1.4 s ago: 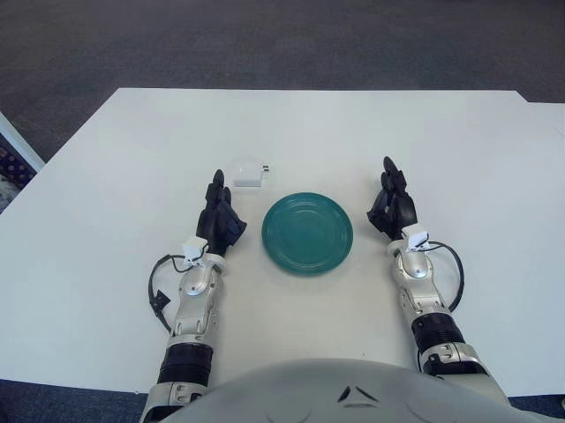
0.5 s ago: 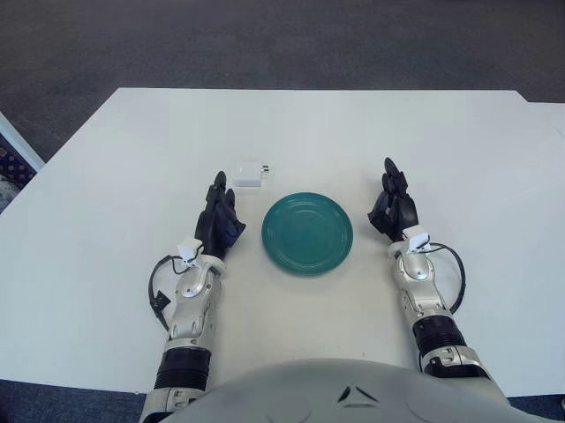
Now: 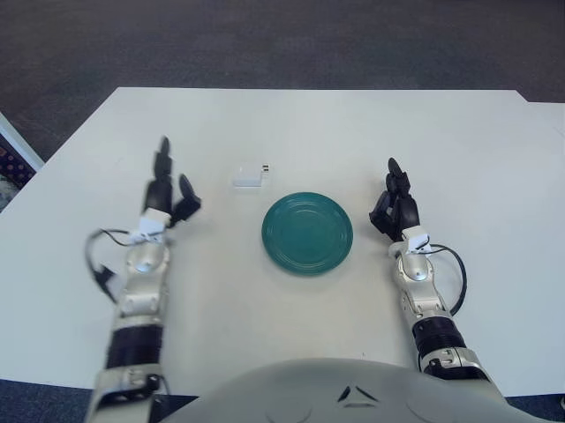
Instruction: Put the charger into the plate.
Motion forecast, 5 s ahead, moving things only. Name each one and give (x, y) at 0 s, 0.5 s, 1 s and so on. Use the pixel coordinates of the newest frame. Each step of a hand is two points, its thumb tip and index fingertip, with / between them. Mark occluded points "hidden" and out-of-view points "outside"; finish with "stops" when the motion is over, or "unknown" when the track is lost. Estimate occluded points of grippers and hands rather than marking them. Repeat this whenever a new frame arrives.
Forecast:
left robot hand: (182, 175)/(165, 137) (195, 169)/(186, 123) (208, 163)/(207, 108) (222, 157)/(229, 93) (233, 165)/(243, 106) (245, 174)/(257, 120) (245, 177)/(255, 124) (246, 182)/(255, 131) (244, 186)/(252, 137) (245, 191)/(252, 145) (246, 194)/(253, 151)
right robot hand: (386, 191)/(391, 159) (386, 189)/(393, 157) (386, 186)/(395, 155) (386, 183)/(396, 153) (385, 182)/(396, 151) (385, 182)/(395, 149) stops

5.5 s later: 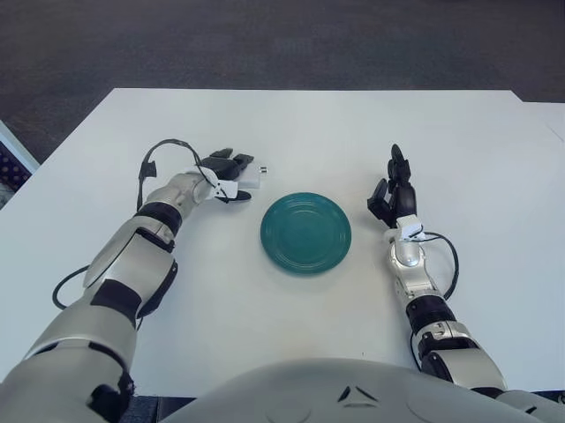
white charger: (248, 175) (249, 175) (250, 174) (250, 174) (248, 172) (247, 172) (250, 168) (261, 168) (276, 174) (291, 180) (298, 195)
left robot hand: (250, 196)/(253, 158) (253, 193)/(254, 158) (255, 191)/(254, 158) (256, 189)/(253, 159) (254, 187)/(251, 158) (254, 187)/(251, 158) (256, 184)/(255, 154) (263, 186)/(269, 155) (273, 192)/(288, 162) (282, 199)/(307, 169) (286, 213)/(317, 185)
right robot hand: (384, 179)/(395, 145) (388, 187)/(397, 149) (395, 200)/(403, 160) (407, 224)/(416, 184) (411, 230)/(420, 189) (417, 231)/(425, 190) (419, 225)/(428, 185) (417, 219)/(426, 179) (414, 212)/(423, 172) (411, 205)/(420, 166) (409, 202)/(418, 163)

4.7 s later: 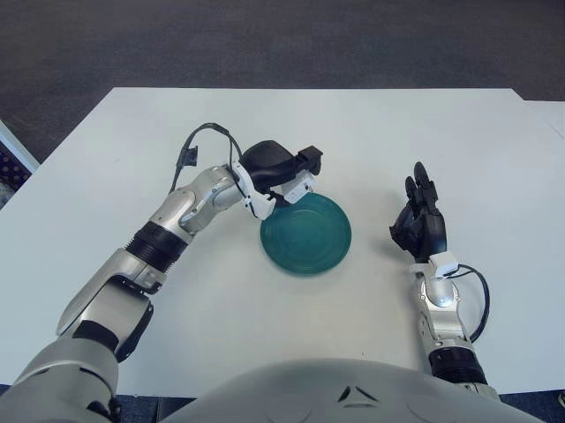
white charger: (297, 182) (298, 204) (300, 221) (304, 220) (305, 220) (306, 225) (306, 232) (307, 243) (308, 234) stops
green plate: (306, 233) (306, 233) (306, 233) (306, 233) (306, 233) (306, 233) (307, 232) (313, 231) (322, 230) stops
left robot hand: (286, 202)/(315, 172) (286, 220)/(318, 193) (287, 235)/(321, 211) (290, 234)/(323, 211) (292, 234)/(325, 211) (291, 237)/(326, 216) (290, 244)/(328, 223) (286, 263)/(334, 229) (288, 273)/(340, 232) (289, 273)/(341, 231) (292, 264)/(341, 219)
right robot hand: (410, 203)/(418, 163) (409, 202)/(417, 163) (407, 201)/(415, 162) (405, 199)/(413, 161) (405, 199)/(413, 161) (404, 199)/(412, 161) (402, 199)/(410, 161) stops

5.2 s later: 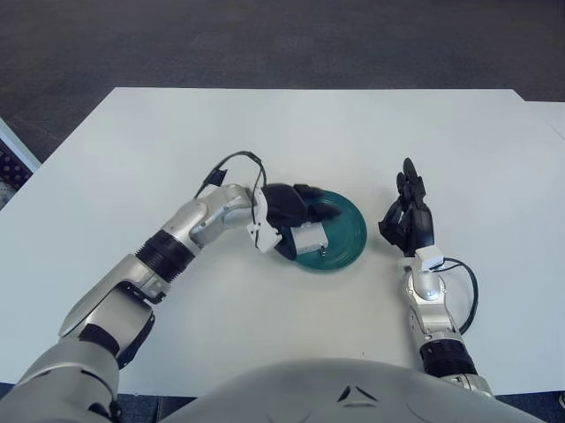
left robot hand: (293, 258)/(340, 211) (310, 182)/(344, 107) (272, 113)/(274, 72) (248, 126)/(236, 102) (246, 157)/(236, 137) (247, 166)/(238, 148) (246, 176)/(239, 159) (232, 182)/(223, 166) (228, 187)/(218, 171) (233, 190)/(224, 175) (234, 193)/(227, 177)
right robot hand: (398, 201)/(408, 159) (395, 199)/(405, 157) (393, 199)/(402, 158) (392, 200)/(399, 160) (389, 200)/(396, 160) (388, 200)/(393, 162) (388, 202)/(392, 163) (386, 204)/(390, 166) stops

